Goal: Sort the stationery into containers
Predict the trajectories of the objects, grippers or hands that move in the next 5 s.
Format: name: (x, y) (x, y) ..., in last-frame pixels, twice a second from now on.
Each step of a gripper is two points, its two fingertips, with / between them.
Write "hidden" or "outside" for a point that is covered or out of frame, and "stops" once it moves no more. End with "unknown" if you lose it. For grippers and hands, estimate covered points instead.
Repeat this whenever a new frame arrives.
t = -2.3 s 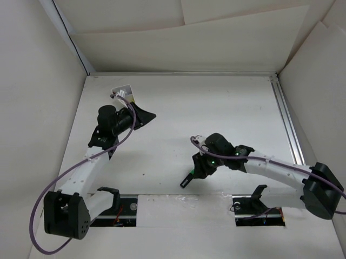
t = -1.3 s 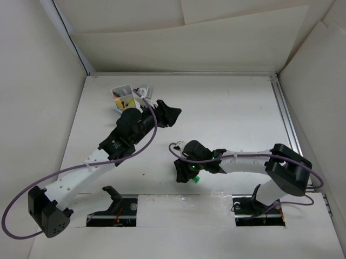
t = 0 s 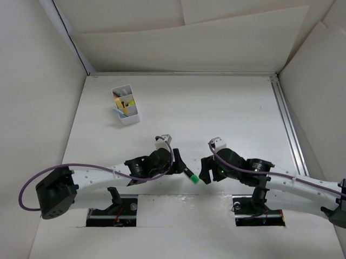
black highlighter with green tip: (189, 173) (189, 173) (190, 174) (192, 174) (193, 174) (193, 175) (194, 175) (187, 173) (184, 161) (183, 144) (181, 142)
green highlighter cap: (195, 179) (195, 179) (194, 181) (193, 182) (193, 182) (193, 183) (194, 183) (188, 182) (185, 169) (185, 153) (184, 151)
robot's left gripper: (174, 166)/(185, 166) (178, 168)/(190, 168) (187, 169)/(192, 168) (187, 170)/(199, 168) (191, 167)/(199, 165) (190, 165)/(199, 164) (191, 164)/(195, 164) (186, 164)/(191, 164) (180, 152)/(185, 151) (179, 132)/(183, 130) (176, 133)/(180, 131)
robot's right gripper: (200, 176)/(212, 171) (202, 173)/(215, 169) (205, 167)/(218, 163) (207, 164)/(219, 161) (212, 164)/(224, 160) (215, 163)/(227, 159) (216, 163)/(228, 159) (211, 162)/(224, 157) (197, 169)/(208, 162) (188, 158)/(200, 152) (178, 153)/(188, 148)

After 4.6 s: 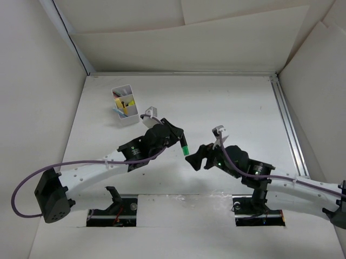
black highlighter with green tip: (183, 141) (181, 142) (181, 142) (181, 141) (175, 139) (176, 142) (175, 145) (174, 146) (177, 142) (175, 138) (171, 146)
green highlighter cap: (185, 151) (184, 151) (184, 151) (191, 173) (220, 188) (230, 190) stops
robot's left gripper: (178, 132)/(182, 130) (176, 133)/(180, 131) (176, 132)/(180, 130) (175, 132)/(179, 129) (169, 131)/(172, 128) (171, 133)/(174, 130) (172, 135)/(175, 132) (171, 136)/(174, 133) (171, 133)/(174, 131) (165, 138)/(171, 133) (166, 135)/(167, 133)
robot's right gripper: (186, 157)/(198, 152) (178, 153)/(187, 149) (178, 152)/(185, 149) (177, 153)/(183, 151) (181, 156)/(192, 151) (171, 150)/(180, 145) (174, 143)/(177, 141) (171, 145)/(176, 143) (172, 145)/(175, 144) (173, 144)/(174, 143) (166, 149)/(167, 149)

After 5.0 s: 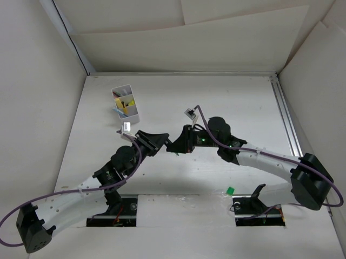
black highlighter with green tip: (171, 147) (170, 147) (167, 146) (165, 147) (167, 158) (164, 163) (171, 169) (191, 186) (178, 157) (175, 146) (174, 141)
robot's left gripper: (166, 135)/(167, 133) (166, 134)/(168, 133) (162, 134)/(164, 132) (160, 135)/(162, 133) (165, 145)/(167, 144) (165, 149)/(167, 149) (170, 151)/(172, 152) (207, 181)/(209, 183) (171, 142)/(174, 141) (169, 135)/(174, 132) (167, 134)/(177, 129)
robot's right gripper: (166, 149)/(167, 149) (166, 149)/(167, 148) (170, 146)/(173, 143) (212, 155)/(212, 155) (216, 173)/(233, 172) (221, 185)/(234, 189) (222, 178)/(226, 181) (234, 136)/(239, 140) (233, 136)/(239, 139) (227, 138)/(233, 140) (229, 139)/(235, 140)

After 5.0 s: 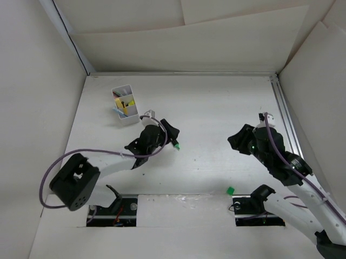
green highlighter cap: (230, 190) (230, 190) hidden hidden hidden hidden hidden hidden (202, 144) hidden hidden
robot's left gripper: (168, 134)/(178, 130) (212, 180)/(223, 186) (224, 186)/(236, 196) (227, 187)/(234, 193) (218, 178)/(222, 181) (200, 144)/(204, 145) (201, 142)/(206, 144) (200, 135)/(209, 138) (163, 131)/(170, 129) (159, 136)/(165, 135) (154, 142)/(162, 139)
robot's right gripper: (229, 138)/(236, 140) (250, 113)/(258, 116) (246, 115)/(256, 118) (247, 116)/(257, 119) (243, 121)/(252, 123) (238, 125)/(248, 127) (239, 127)/(248, 128) (238, 127)/(245, 128) (219, 139)/(222, 139) (184, 153)/(192, 149) (173, 149)/(182, 145)

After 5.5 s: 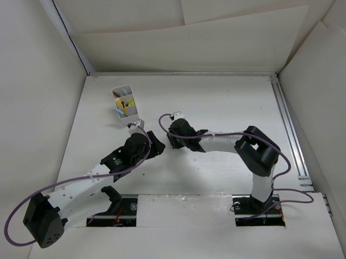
black highlighter with green tip: (171, 141) (171, 143) (171, 144) (170, 146) (170, 145) (169, 147) (167, 148) (169, 151) (171, 151) (172, 154) (174, 156)
robot's left gripper: (156, 147)/(164, 145) (161, 148)/(168, 145) (164, 146)/(171, 142) (165, 142)/(169, 140) (166, 142)/(169, 140) (167, 140)/(170, 139) (163, 140)/(165, 139) (166, 144)/(167, 142) (170, 144)/(172, 143) (170, 150)/(173, 148) (171, 153)/(174, 152)
robot's right gripper: (172, 143)/(176, 141) (172, 141)/(176, 139) (171, 149)/(174, 146) (170, 150)/(173, 147) (169, 150)/(172, 148) (169, 150)/(172, 148) (173, 150)/(180, 144) (174, 156)/(183, 147) (170, 158)/(174, 153) (172, 158)/(174, 155) (174, 162)/(176, 159)

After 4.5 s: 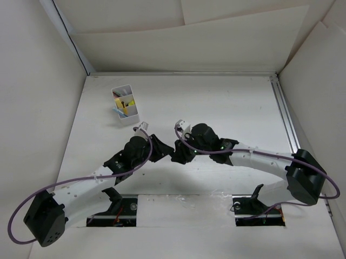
robot's left gripper: (170, 150)/(173, 148) (171, 153)/(174, 152) (169, 156)/(175, 154) (171, 156)/(175, 154) (171, 155)/(174, 154) (172, 152)/(174, 152) (164, 150)/(166, 149) stops
robot's right gripper: (172, 159)/(175, 156) (174, 162)/(176, 158) (177, 163)/(179, 159) (177, 164)/(179, 160) (177, 165)/(179, 161) (177, 167)/(178, 163) (182, 152)/(185, 148) (207, 137)/(207, 137) (204, 138)/(204, 138) (206, 143)/(206, 143) (203, 147)/(203, 147)

